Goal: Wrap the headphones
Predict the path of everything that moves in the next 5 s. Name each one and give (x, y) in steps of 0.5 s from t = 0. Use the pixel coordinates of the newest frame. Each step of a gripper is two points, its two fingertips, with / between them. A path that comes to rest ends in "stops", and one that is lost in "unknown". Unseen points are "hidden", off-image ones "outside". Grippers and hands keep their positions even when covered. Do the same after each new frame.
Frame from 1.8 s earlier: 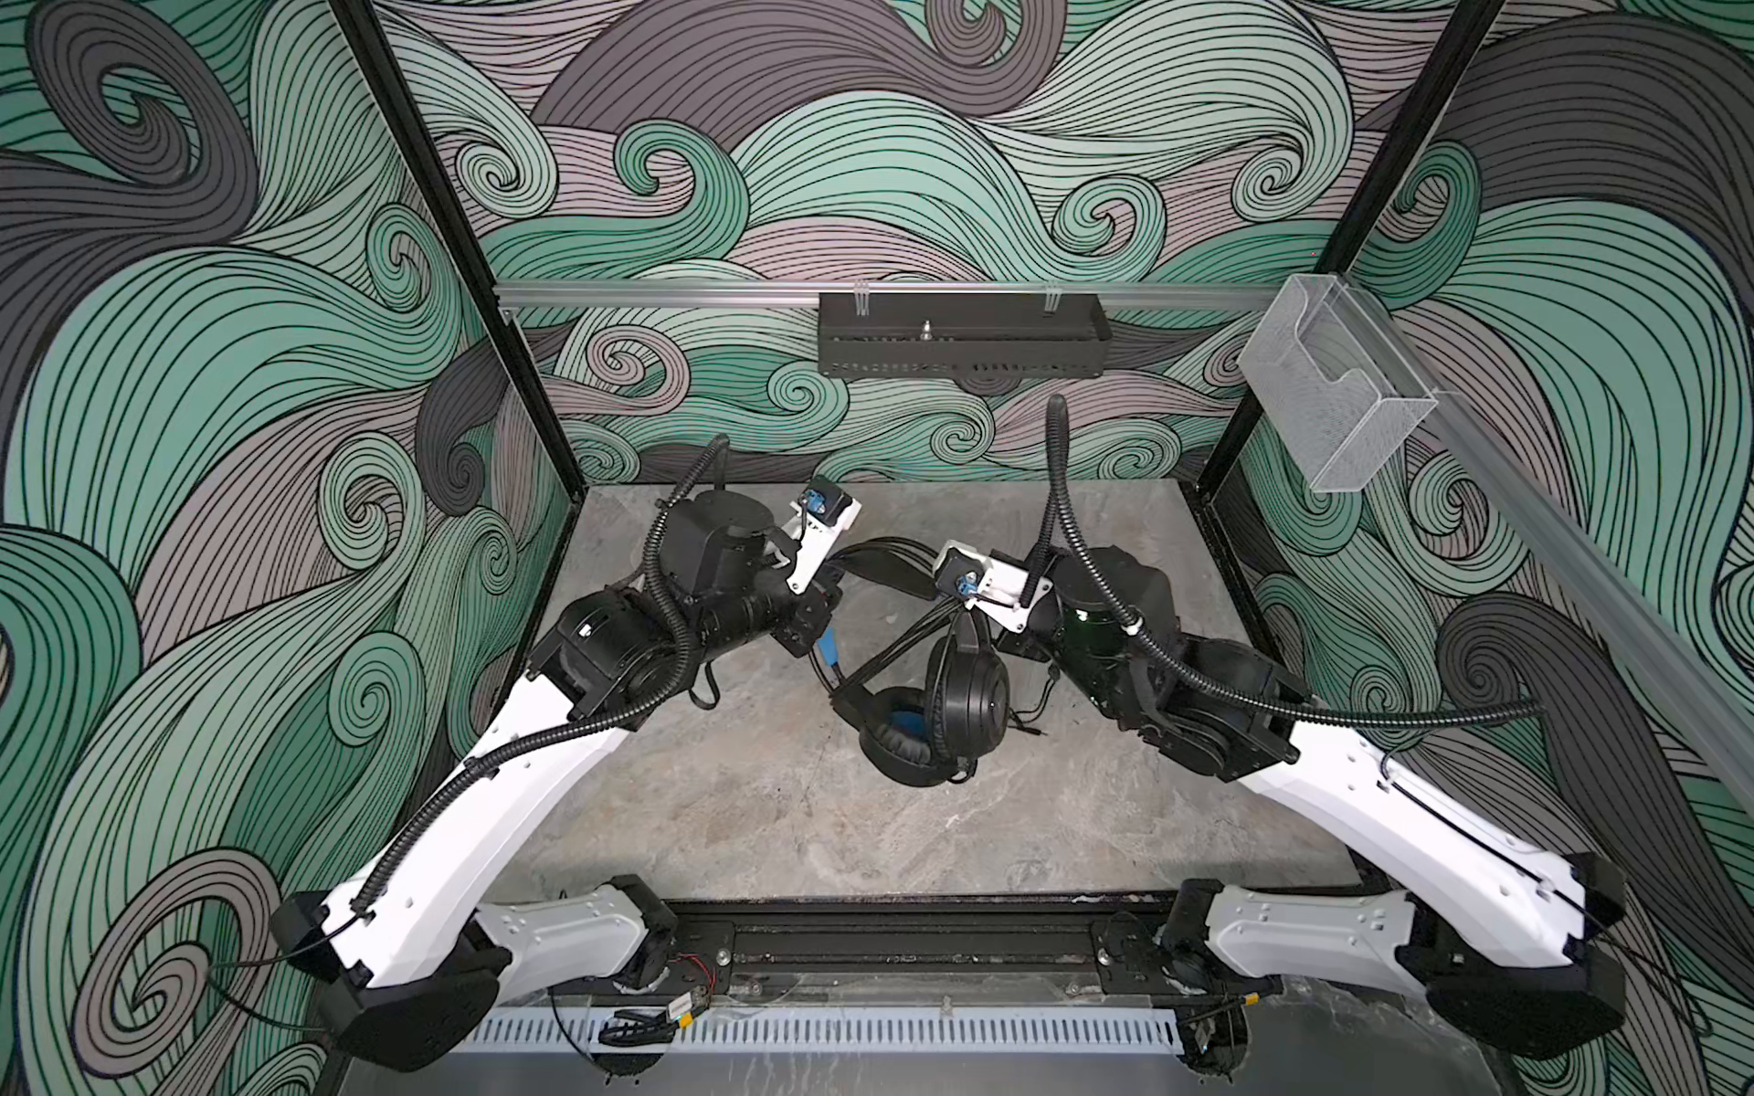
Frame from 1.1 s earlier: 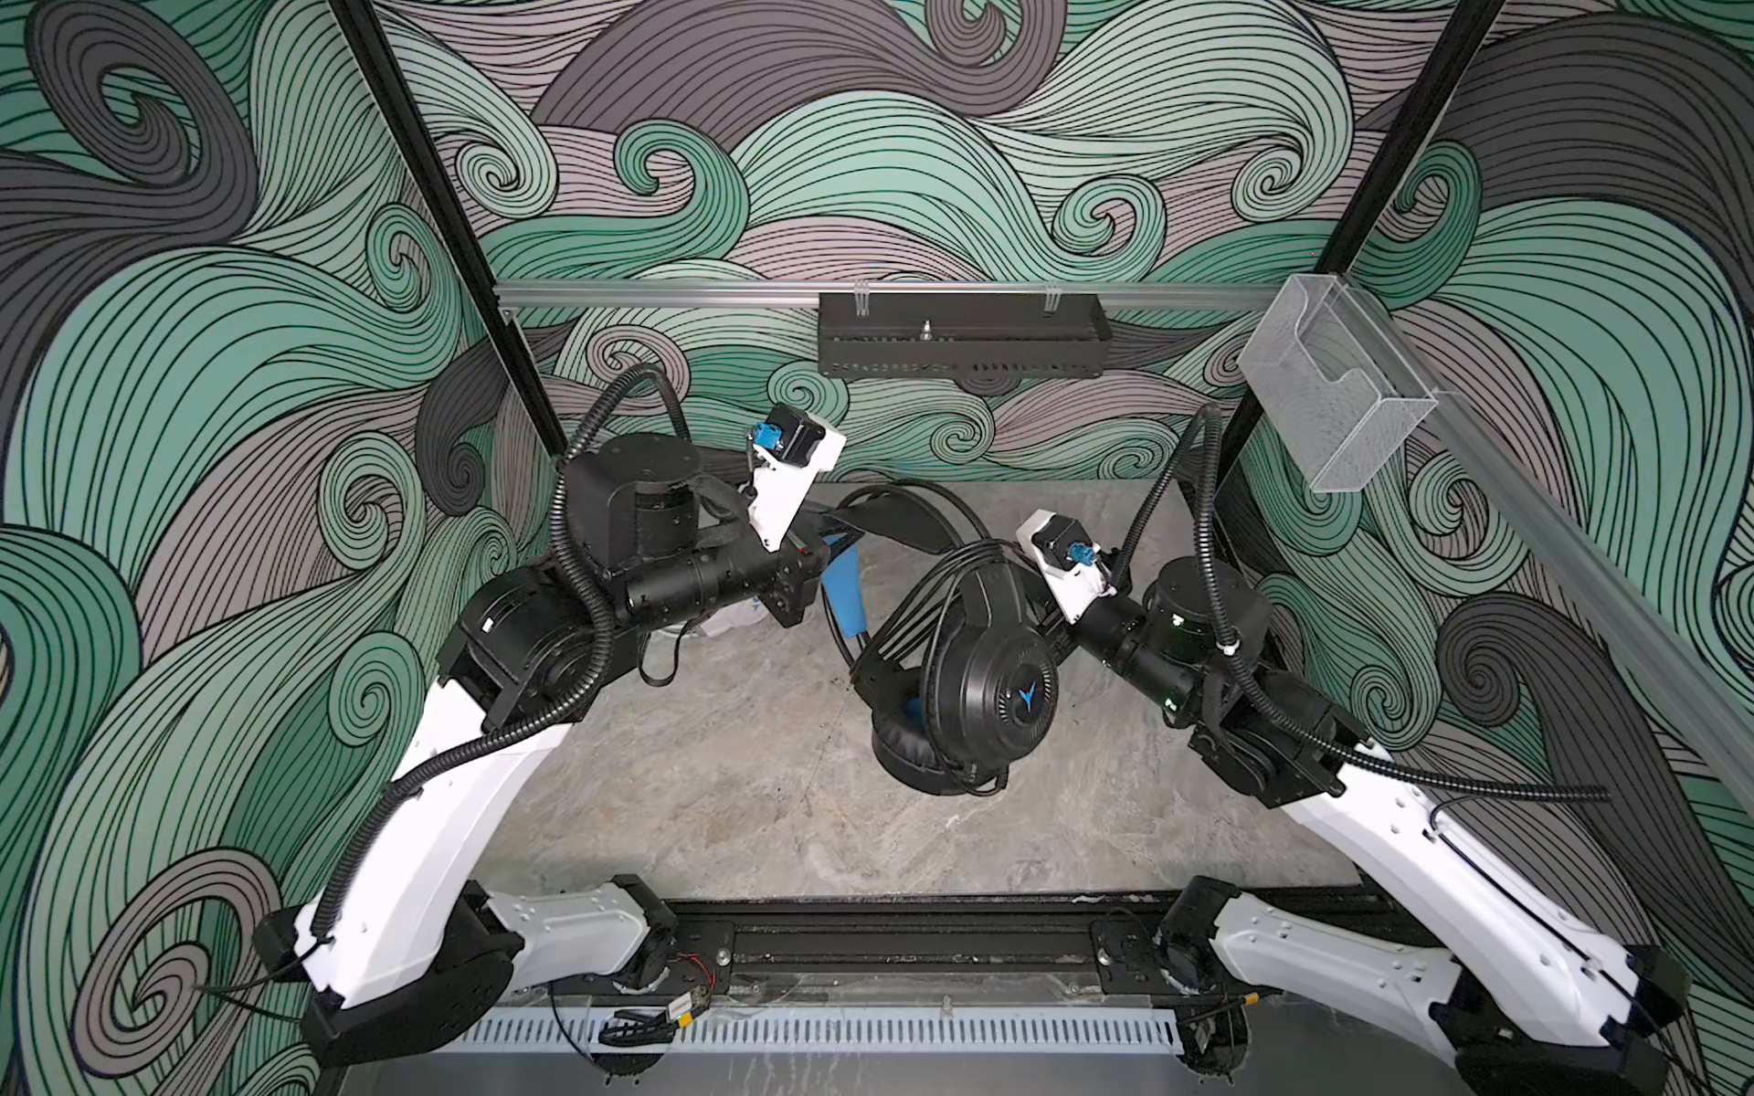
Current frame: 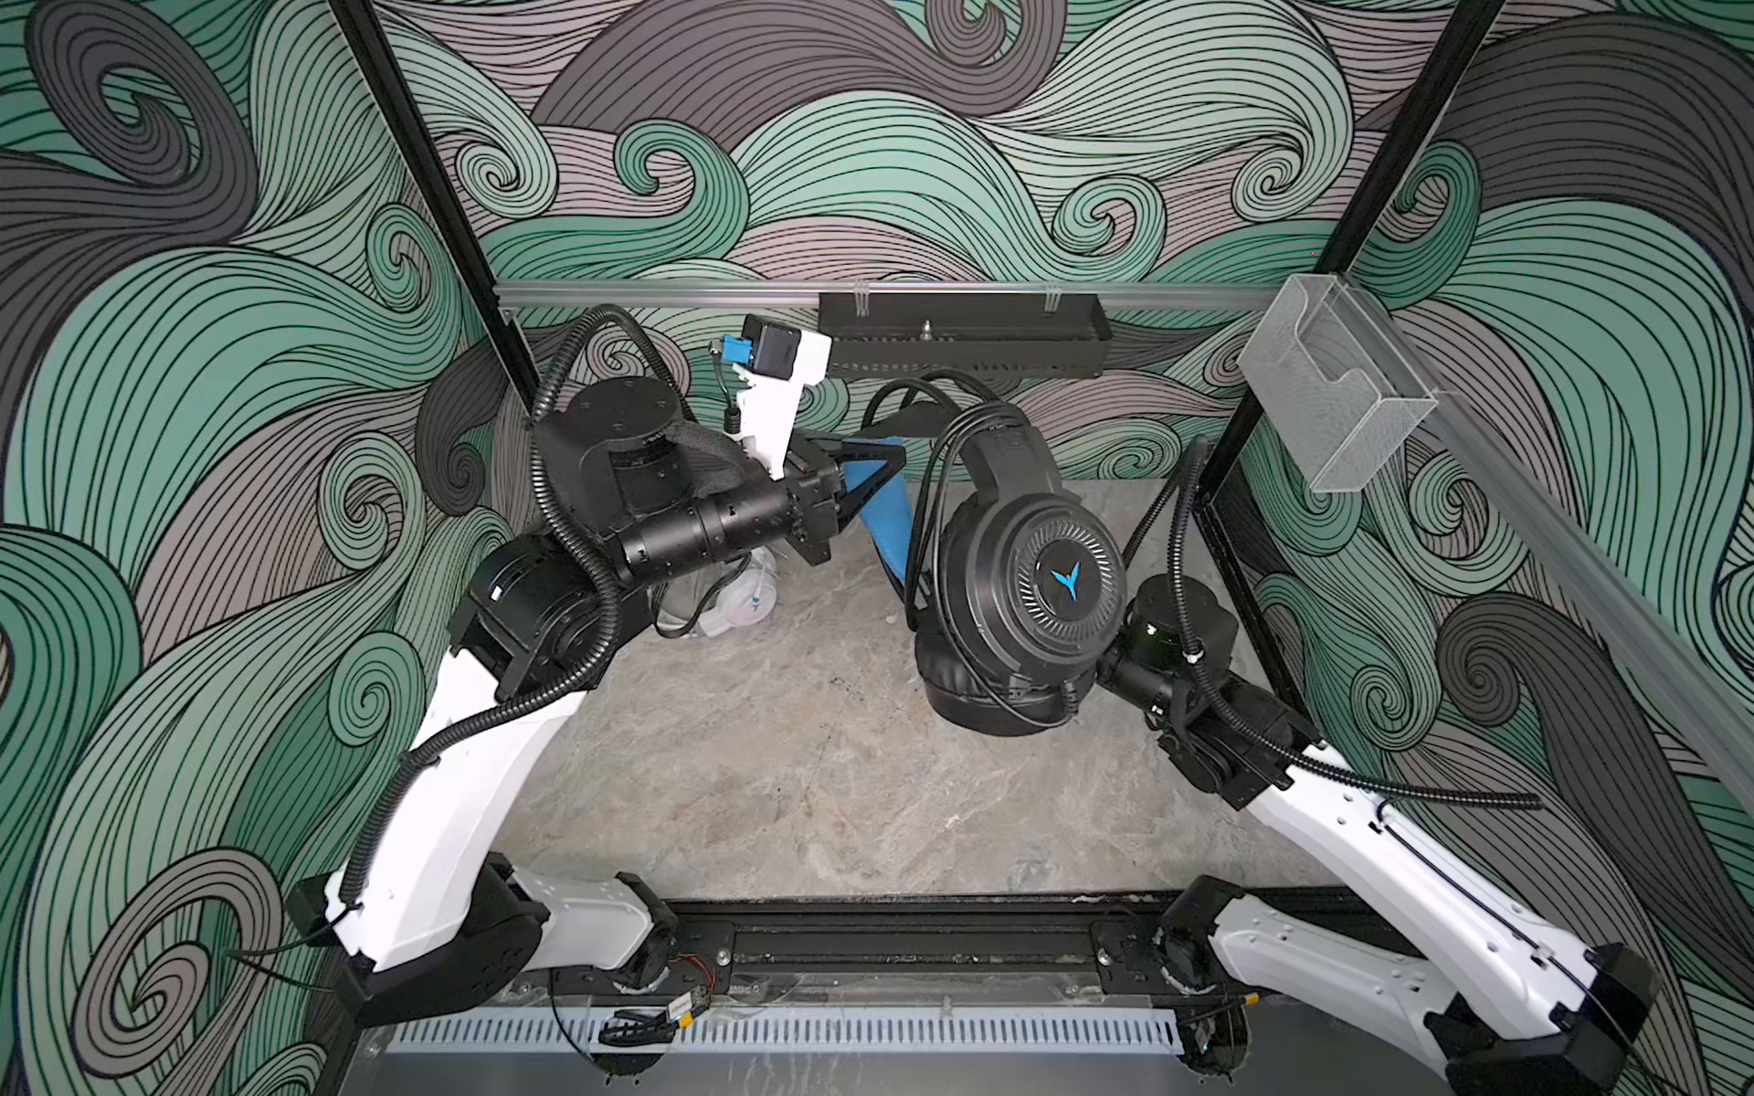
black and blue headphones: (1000, 559) (991, 519) (956, 428) (951, 417) (950, 458) (936, 577) (929, 655) (937, 680) (937, 685) stops
robot's left gripper: (901, 454)/(902, 455) (898, 438)/(899, 438) (838, 417)/(839, 417) (832, 405)/(833, 404) (836, 461)/(837, 461) (847, 550)/(848, 550) (857, 591)/(858, 591) (869, 611)/(870, 612) (865, 620)/(866, 620) (855, 622)/(855, 623) (847, 622)/(847, 623)
robot's right gripper: (972, 591)/(986, 578) (973, 596)/(973, 596) (972, 606)/(973, 606) (941, 634)/(942, 633) (925, 629)/(926, 628) (943, 629)/(943, 628) (951, 618)/(951, 616) (939, 633)/(939, 632) (952, 625)/(952, 624) (950, 619)/(949, 618) (941, 607)/(941, 606)

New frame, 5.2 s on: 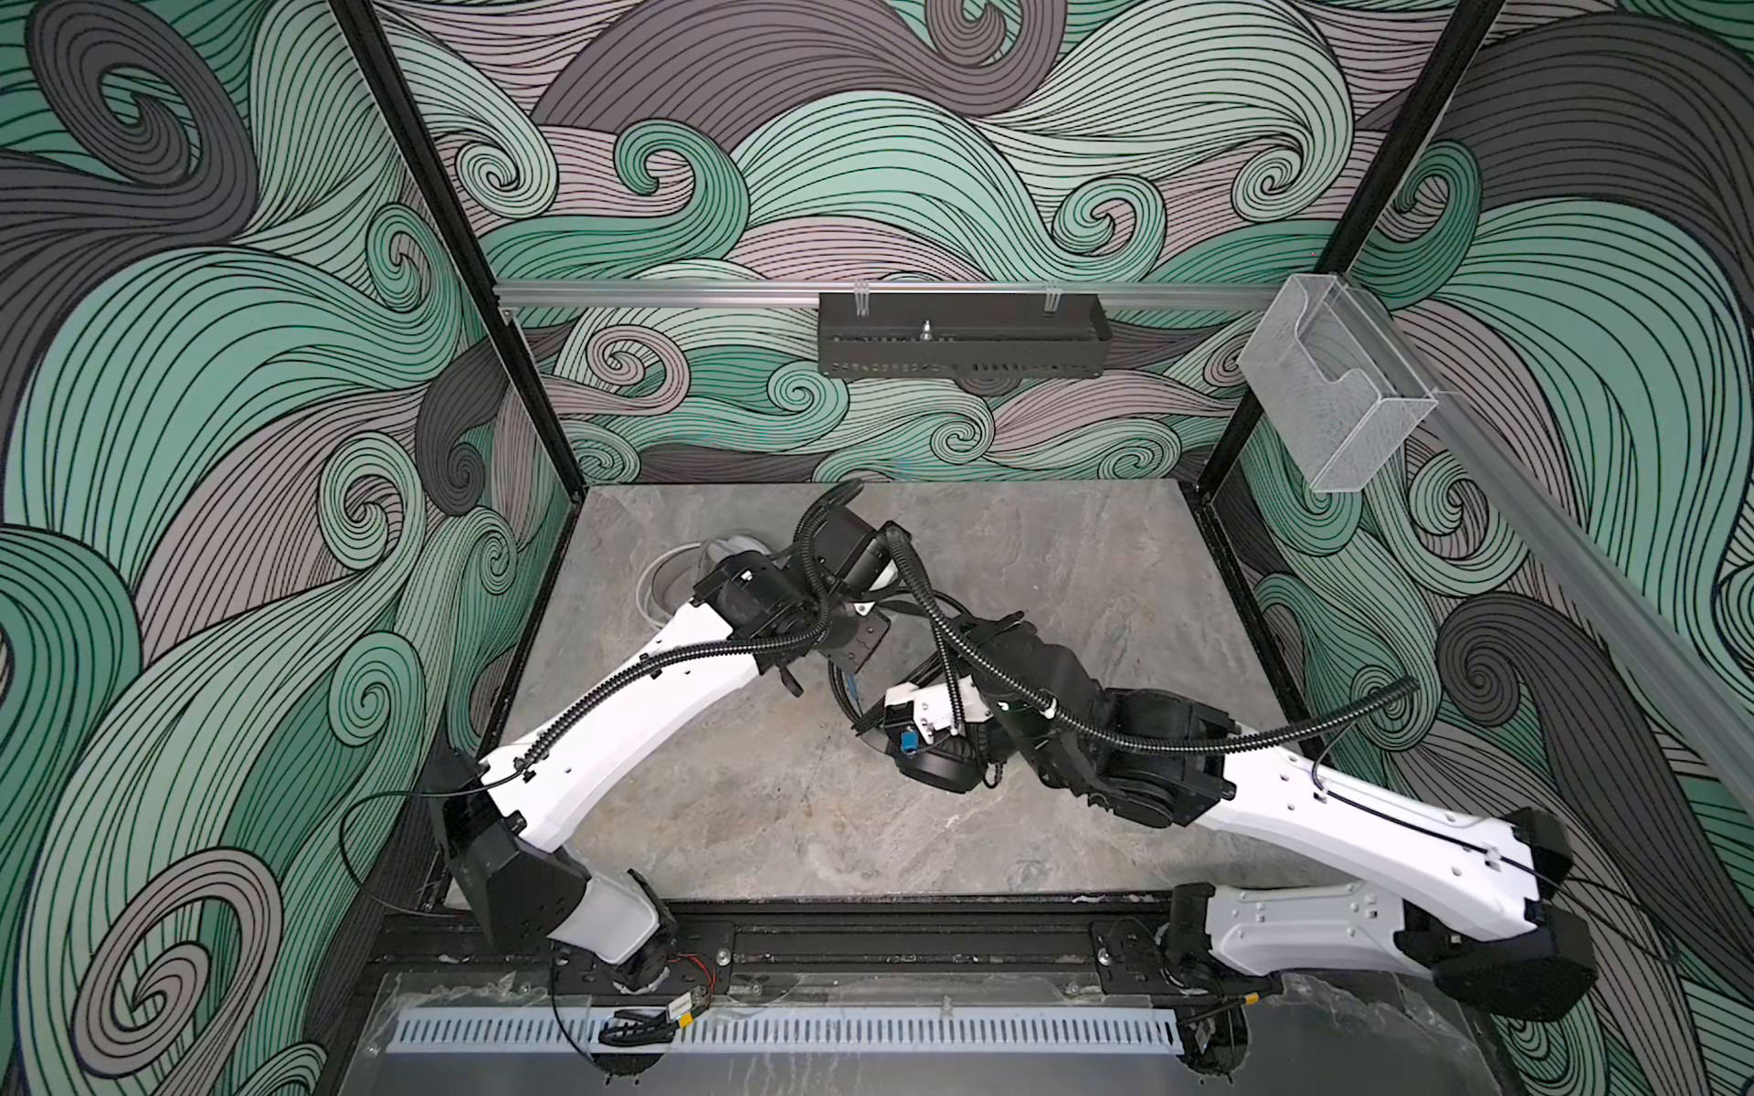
black and blue headphones: (929, 699) (929, 718) (927, 738) (919, 750) (925, 742) (946, 699) (952, 618) (932, 593) stops
robot's left gripper: (852, 622)/(852, 622) (873, 637)/(874, 638) (868, 644)/(869, 644) (866, 651)/(867, 652) (871, 647)/(872, 648) (878, 631)/(878, 632) (869, 587)/(870, 587) (857, 593)/(858, 593) (857, 599)/(879, 596) (849, 559)/(900, 556) (699, 641)/(774, 647)
robot's right gripper: (961, 618)/(960, 618) (978, 645)/(977, 644) (983, 659)/(982, 652) (1007, 664)/(1007, 656) (1015, 678)/(1021, 653) (1065, 650)/(1101, 615) (1063, 634)/(1126, 599) (1059, 639)/(1136, 602) (1061, 635)/(1139, 600) (1063, 612)/(1146, 584) (1125, 629)/(1204, 641)

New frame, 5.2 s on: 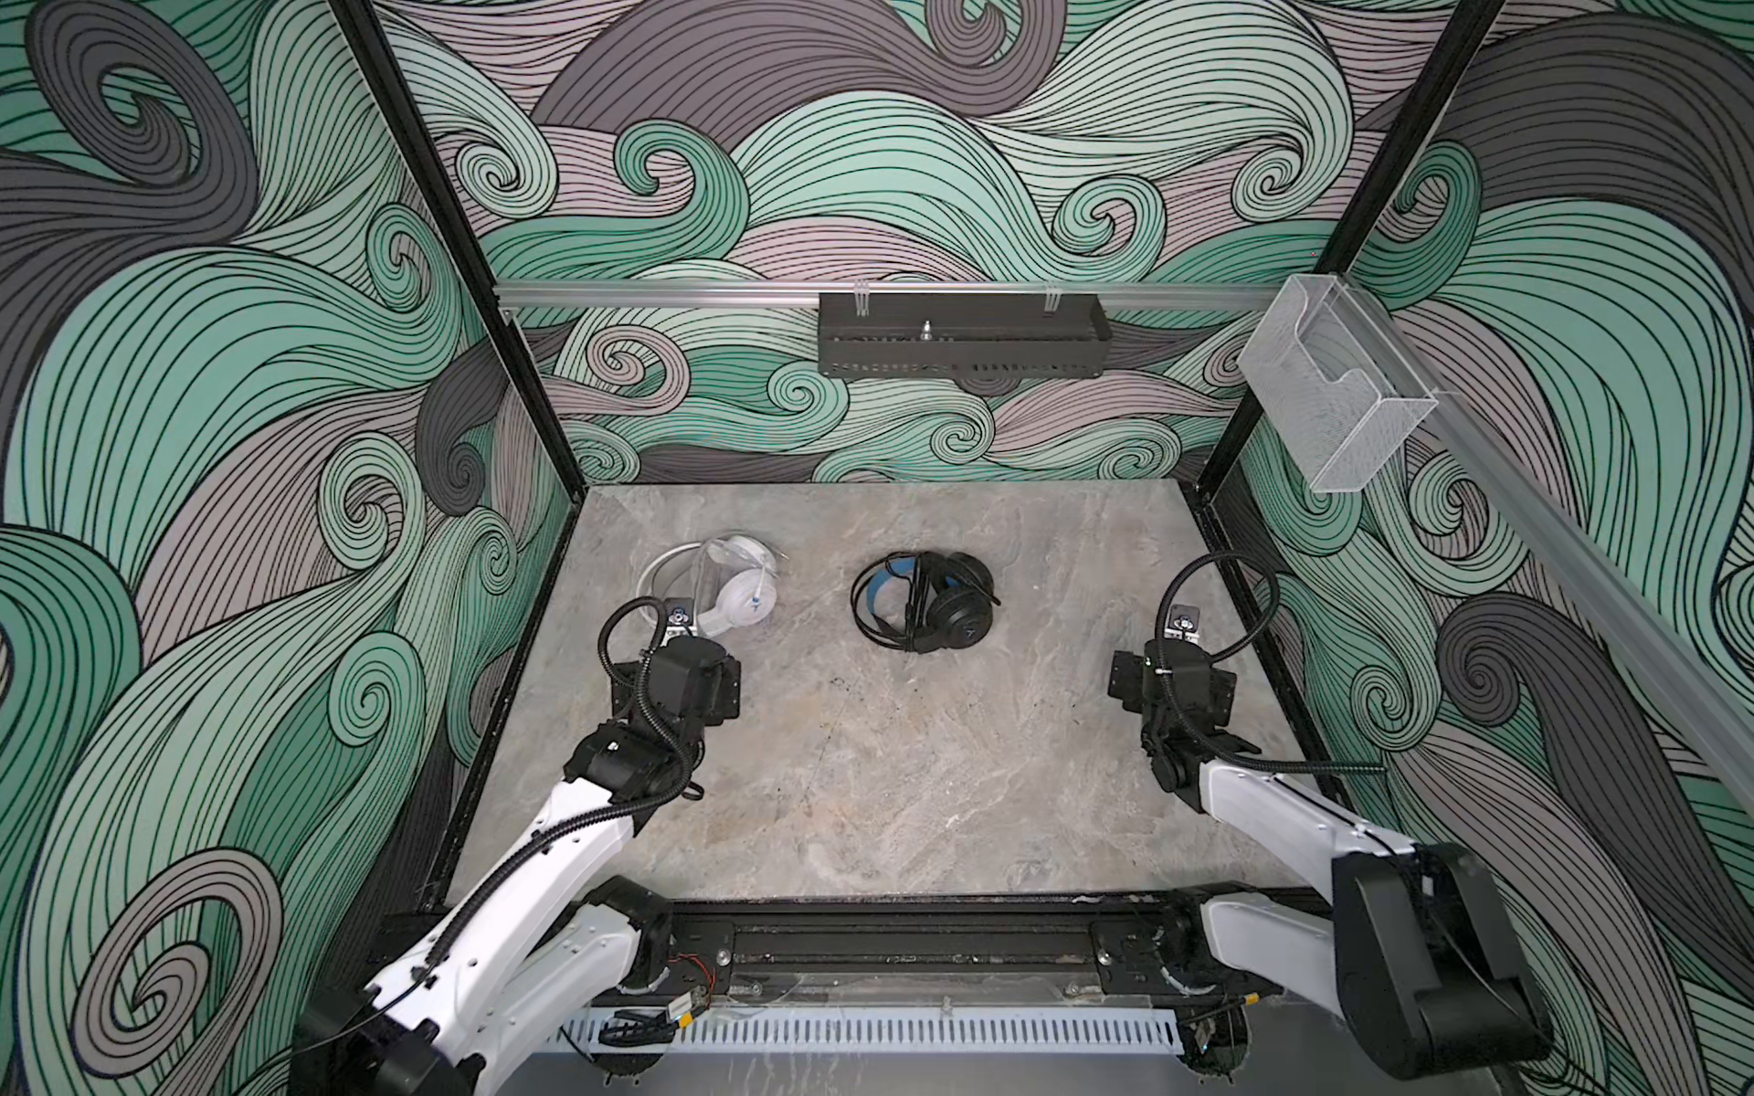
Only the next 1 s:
robot's left gripper: (640, 665)/(715, 664) (623, 639)/(688, 630) (631, 648)/(694, 639)
robot's right gripper: (1133, 656)/(1206, 671) (1107, 628)/(1174, 637) (1102, 623)/(1169, 631)

